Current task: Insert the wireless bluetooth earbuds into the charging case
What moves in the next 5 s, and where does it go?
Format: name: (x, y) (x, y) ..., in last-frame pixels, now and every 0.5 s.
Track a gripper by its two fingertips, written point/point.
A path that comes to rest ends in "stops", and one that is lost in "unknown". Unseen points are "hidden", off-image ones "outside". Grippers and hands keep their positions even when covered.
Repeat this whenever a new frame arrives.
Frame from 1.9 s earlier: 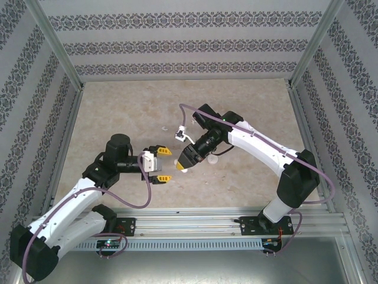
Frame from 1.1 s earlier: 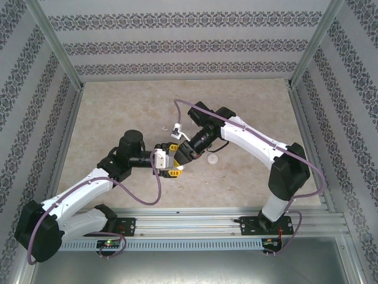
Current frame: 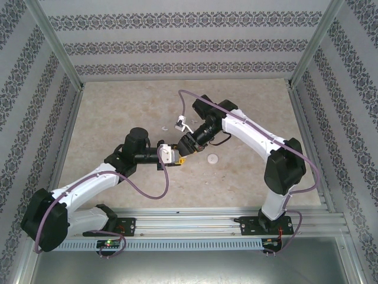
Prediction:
white charging case: (181, 154) (181, 153) (184, 156) (190, 167) hidden (187, 177) (187, 177) (187, 177) (188, 177) (188, 173) hidden
robot's left gripper: (185, 153)/(185, 158) (185, 151)/(185, 155) (187, 156)/(188, 159) (192, 174)/(193, 176) (190, 175)/(193, 182) (170, 150)/(178, 157) (143, 153)/(155, 156) (141, 158)/(154, 159) (142, 161)/(154, 161) (150, 158)/(160, 160) (165, 154)/(174, 162)
robot's right gripper: (177, 156)/(182, 155) (182, 146)/(188, 144) (203, 150)/(214, 148) (217, 160)/(229, 160) (218, 160)/(230, 161) (206, 169)/(220, 168) (181, 173)/(196, 169) (181, 178)/(197, 173) (182, 180)/(196, 176) (182, 173)/(194, 172) (182, 148)/(194, 150)

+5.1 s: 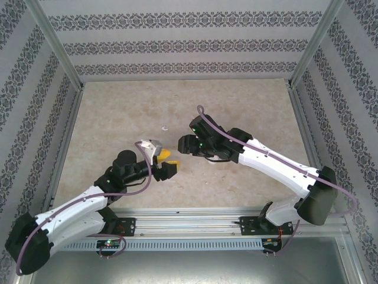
white charging case: hidden hidden hidden (177, 132) (175, 129) (174, 128) (175, 130) (176, 134) (174, 136) (172, 137) (170, 137)
robot's left gripper: (171, 153)/(179, 162) (184, 143)/(191, 151) (188, 141)/(191, 144) (180, 135)/(182, 137) (174, 130)/(175, 131) (175, 130)/(175, 131) (173, 129)/(173, 130) (167, 128)/(167, 135) (170, 135)/(170, 139) (172, 136)/(172, 138) (170, 138)/(170, 139)
robot's right gripper: (182, 147)/(194, 148) (182, 141)/(194, 144) (182, 140)/(194, 143) (186, 137)/(200, 139) (181, 133)/(190, 132) (179, 132)/(183, 132) (179, 131)/(180, 131) (182, 135)/(183, 134) (181, 137)/(182, 137) (179, 137)/(180, 136) (176, 138)/(179, 136)

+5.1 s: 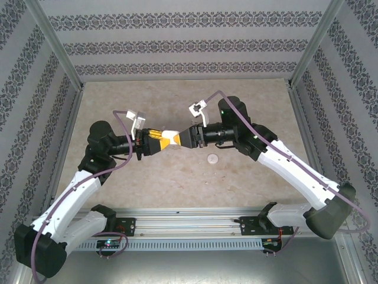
white charging case: (170, 137) (166, 143) (161, 149) (155, 151) (154, 152) (153, 154) (153, 154) (152, 154) (152, 154) (154, 155) (157, 155)
white earbud: (165, 128) (165, 128) (165, 128) (165, 128) (165, 128) hidden hidden hidden hidden hidden (182, 154)
robot's left gripper: (169, 139)/(169, 140) (167, 147)/(167, 149) (162, 153)/(162, 154) (153, 155)/(154, 156) (152, 156)/(153, 157) (152, 157)/(153, 158) (152, 158)/(153, 159) (151, 158)/(152, 159) (151, 158)/(152, 159) (155, 158)/(156, 158) (156, 158)/(157, 159)
robot's right gripper: (175, 138)/(179, 136) (175, 134)/(181, 134) (178, 131)/(186, 131) (166, 127)/(177, 125) (156, 127)/(165, 124) (159, 130)/(167, 126) (161, 130)/(166, 128) (164, 130)/(166, 129) (174, 141)/(176, 141) (178, 157)/(185, 157) (176, 152)/(185, 152)

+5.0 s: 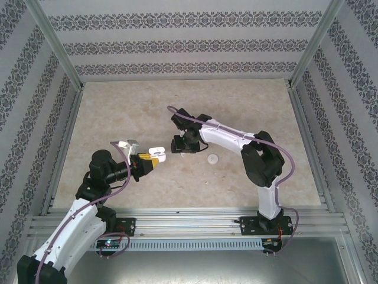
white charging case: (157, 155) (157, 156) (158, 156) (158, 157) (158, 158) (160, 154) (161, 149) (162, 145) hidden hidden hidden
robot's left gripper: (156, 158)/(157, 159) (156, 159)/(157, 160) (156, 159)/(157, 160) (156, 160)/(157, 161) (156, 161)/(157, 162) (158, 160)/(159, 161) (161, 153)/(162, 154) (160, 146)/(161, 148) (160, 144)/(160, 145) stops
robot's right gripper: (176, 151)/(185, 152) (179, 151)/(190, 150) (179, 153)/(188, 152) (179, 153)/(186, 152) (180, 153)/(185, 152) (182, 139)/(187, 139) (172, 129)/(178, 129) (161, 132)/(166, 131) (156, 135)/(161, 134) (155, 136)/(159, 136) (154, 138)/(160, 138)

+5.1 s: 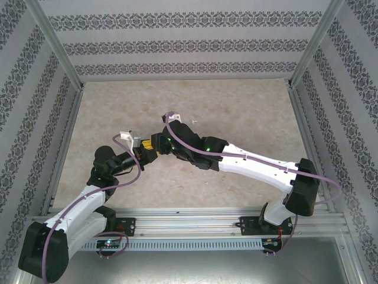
robot's right gripper: (154, 138)/(161, 138) (154, 139)/(164, 138) (168, 122)/(179, 122) (182, 115)/(192, 114) (182, 112)/(191, 111) (187, 118)/(196, 117) (187, 126)/(196, 125) (188, 127)/(198, 127) (188, 120)/(197, 121) (189, 124)/(195, 124) (189, 126)/(193, 125)

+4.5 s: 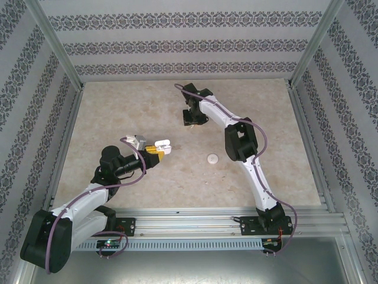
white charging case: (163, 147) (163, 147) (163, 147) (163, 148) (163, 148) (163, 148) (163, 148) (163, 148) (163, 149) (164, 143) (164, 139)
white earbud: (193, 125) (191, 127) (188, 136) (187, 140) (186, 141) (186, 141) (186, 142) (185, 143) hidden hidden hidden
robot's left gripper: (161, 150)/(162, 151) (161, 150)/(162, 151) (161, 150)/(162, 152) (161, 151)/(162, 152) (161, 151)/(162, 152) (161, 151)/(162, 152) (161, 151)/(162, 152) (161, 151)/(162, 153) (161, 151)/(162, 153) (162, 145)/(163, 146) (163, 141)/(164, 142)
robot's right gripper: (189, 124)/(195, 124) (189, 126)/(193, 125) (189, 134)/(192, 133) (183, 143)/(191, 140) (182, 137)/(192, 137) (182, 137)/(191, 139) (184, 139)/(191, 140) (185, 140)/(190, 141) (183, 134)/(188, 134) (179, 121)/(185, 119) (167, 127)/(173, 125)

